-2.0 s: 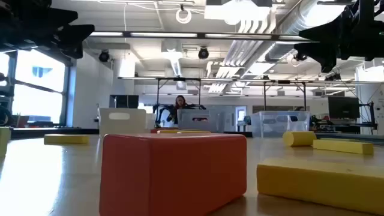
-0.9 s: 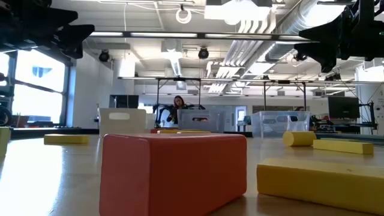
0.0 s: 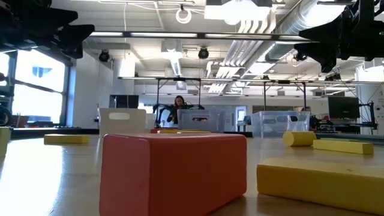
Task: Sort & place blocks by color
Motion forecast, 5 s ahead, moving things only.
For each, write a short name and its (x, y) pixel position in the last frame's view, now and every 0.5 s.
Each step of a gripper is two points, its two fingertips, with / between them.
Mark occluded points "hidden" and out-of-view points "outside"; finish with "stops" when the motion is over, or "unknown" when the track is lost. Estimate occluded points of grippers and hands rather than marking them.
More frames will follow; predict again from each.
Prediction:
robot's right gripper: (298, 36)/(294, 47) (298, 36)/(294, 47) (298, 36)/(294, 47) (298, 36)/(294, 47) (298, 36)/(294, 47) (298, 36)/(294, 47) (298, 36)/(294, 47) (298, 36)/(294, 47) (298, 36)/(294, 47) (298, 36)/(294, 47) (305, 5)/(301, 16)

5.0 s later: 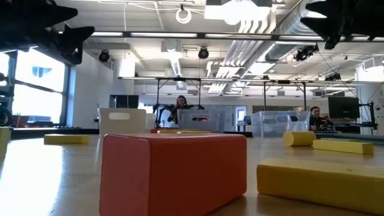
yellow cylinder block: (299, 139) (299, 139) (299, 139) (299, 139) (299, 139) (299, 139) (299, 139) (299, 139) (299, 139) (295, 135) (279, 114)
robot's left gripper: (96, 30)/(82, 17) (96, 30)/(82, 17) (98, 32)/(86, 19) (98, 33)/(86, 19) (98, 33)/(86, 19) (99, 33)/(87, 21) (100, 34)/(89, 22) (101, 37)/(91, 25) (102, 44)/(94, 33) stops
robot's right gripper: (305, 7)/(300, 19) outside (288, 26)/(287, 32) (282, 57)/(280, 61) (281, 86)/(278, 89) (291, 101)/(285, 102) (299, 123)/(291, 122) (304, 140)/(294, 138) (301, 140)/(297, 139) (301, 139)/(298, 139) (284, 120)/(283, 120)

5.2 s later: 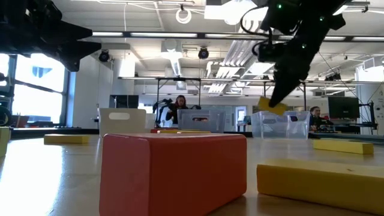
yellow cylinder block: (272, 106) (268, 89) (277, 98) (279, 107) (281, 116) (283, 125) (284, 125) (285, 125) (285, 129) (285, 133) (288, 133)
robot's left gripper: (103, 46)/(95, 36) (103, 47)/(97, 37) (103, 47)/(97, 37) (103, 47)/(96, 37) (103, 46)/(97, 36) (103, 45)/(97, 35) (104, 50)/(99, 42) (110, 51)/(105, 45) (114, 53)/(109, 49) (114, 53)/(109, 49) (103, 61)/(98, 54)
robot's right gripper: (270, 106)/(270, 106) (267, 90)/(270, 89) (275, 99)/(278, 98) (277, 117)/(280, 116) (280, 125)/(284, 125) (280, 125)/(286, 125) (280, 125)/(286, 124) (282, 126)/(288, 126) (282, 126)/(288, 126) (280, 124)/(289, 123) (261, 98)/(270, 98)

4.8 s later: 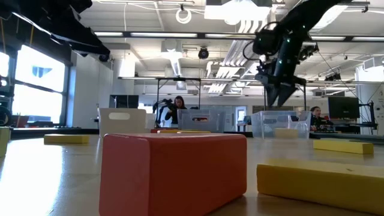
light green block: (1, 142) (1, 142) (1, 142) (1, 142) (1, 142) (1, 142) (1, 142) (1, 142) (1, 142) (3, 141) (53, 116)
robot's left gripper: (111, 54)/(104, 47) (98, 69)/(95, 62) (82, 82)/(79, 74) (58, 90)/(55, 82) (31, 104)/(28, 98) (21, 103)/(17, 92) (18, 125)/(11, 119) (17, 141)/(7, 142) (5, 152)/outside (10, 152)/(2, 154) (63, 127)/(60, 127)
robot's right gripper: (269, 106)/(278, 106) (259, 95)/(267, 95) (260, 95)/(267, 95) (260, 95)/(268, 95) (260, 95)/(268, 94) (257, 94)/(264, 93) (256, 93)/(263, 93) (256, 93)/(263, 93) (256, 94)/(264, 93) (256, 94)/(263, 93) (252, 92)/(258, 91)

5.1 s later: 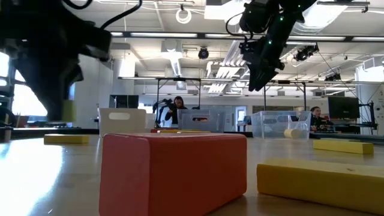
light green block: (63, 111) (116, 91) (128, 87) (131, 90) hidden hidden hidden hidden hidden hidden hidden
robot's left gripper: (75, 120)/(73, 120) (120, 94)/(121, 95) (135, 84)/(137, 85) (128, 89)/(131, 90) (126, 105)/(129, 106) (126, 113)/(129, 114) (125, 113)/(131, 114) (131, 107)/(136, 108) (147, 95)/(150, 96) (159, 88)/(156, 89) (179, 71)/(168, 74)
robot's right gripper: (250, 91)/(256, 91) (243, 86)/(248, 87) (237, 78)/(241, 81) (234, 71)/(238, 76) (229, 64)/(234, 71) (230, 64)/(234, 71) (234, 58)/(236, 67) (230, 52)/(230, 61) (234, 63)/(236, 68) stops

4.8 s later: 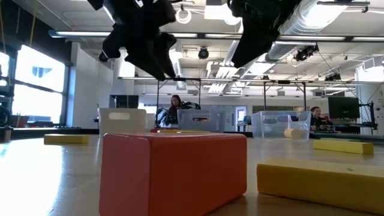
flat red block: hidden hidden hidden hidden hidden hidden hidden hidden hidden (164, 121) (180, 88)
robot's left gripper: (175, 76)/(166, 79) (184, 73)/(170, 79) (198, 96)/(183, 104) (197, 113)/(179, 121) (199, 129)/(180, 138) (191, 147)/(175, 154) (181, 150)/(169, 154) (162, 155)/(152, 156) (161, 146)/(151, 147) (177, 121)/(170, 121) (193, 91)/(187, 91)

